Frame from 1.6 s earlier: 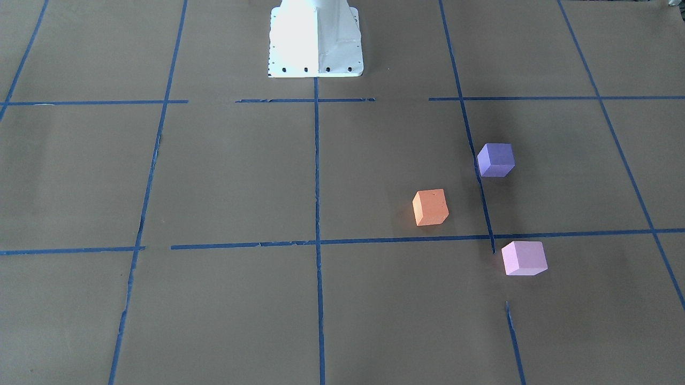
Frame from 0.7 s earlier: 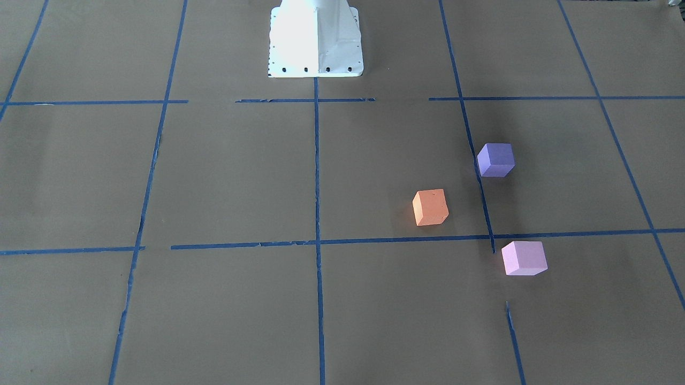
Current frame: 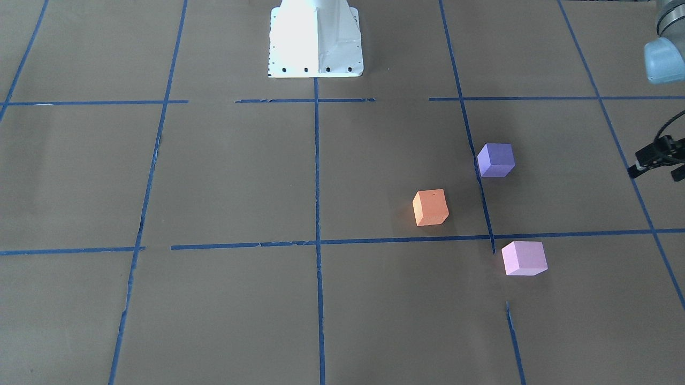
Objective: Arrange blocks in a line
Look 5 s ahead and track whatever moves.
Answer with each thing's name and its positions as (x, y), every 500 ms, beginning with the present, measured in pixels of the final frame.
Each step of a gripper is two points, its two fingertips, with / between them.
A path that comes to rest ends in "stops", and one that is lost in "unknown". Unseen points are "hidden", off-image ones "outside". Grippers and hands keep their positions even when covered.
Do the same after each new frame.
orange block: (430, 207) (430, 207) (430, 207) (430, 207) (430, 207) (430, 207) (433, 206) (438, 205) (477, 202) (508, 198) (514, 202)
robot's left gripper: (671, 179)/(632, 175) (521, 194)/(480, 186) (466, 195)/(426, 192) (453, 200)/(414, 200) (451, 208)/(413, 208) (445, 210)/(409, 209) (440, 211)/(413, 211) (441, 208)/(419, 207) (485, 204)/(463, 205) (518, 200)/(496, 201) (527, 207)/(505, 208)

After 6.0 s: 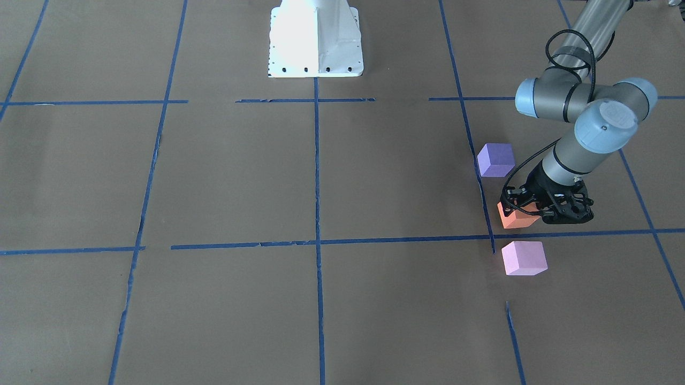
robot's left gripper: (524, 215)/(504, 215) (523, 215)/(503, 215) (522, 215)/(502, 215) (520, 215)/(500, 215) (517, 214)/(496, 214) (518, 212)/(492, 212) (524, 212)/(489, 211) (526, 209)/(490, 207) (575, 194)/(534, 197) (616, 193)/(572, 193) outside/(682, 192)

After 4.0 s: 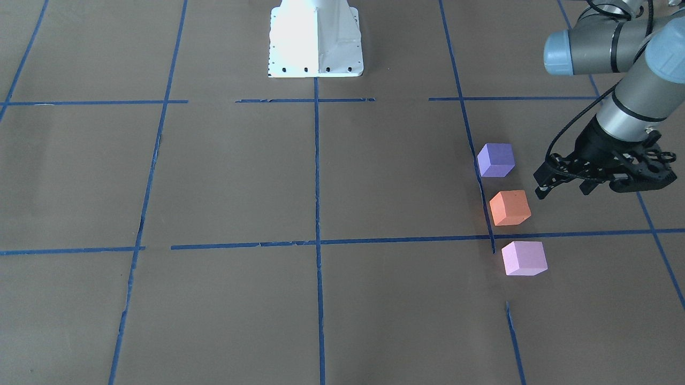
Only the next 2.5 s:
robot's left gripper: (577, 194)/(535, 197) (618, 193)/(574, 193) outside outside outside outside

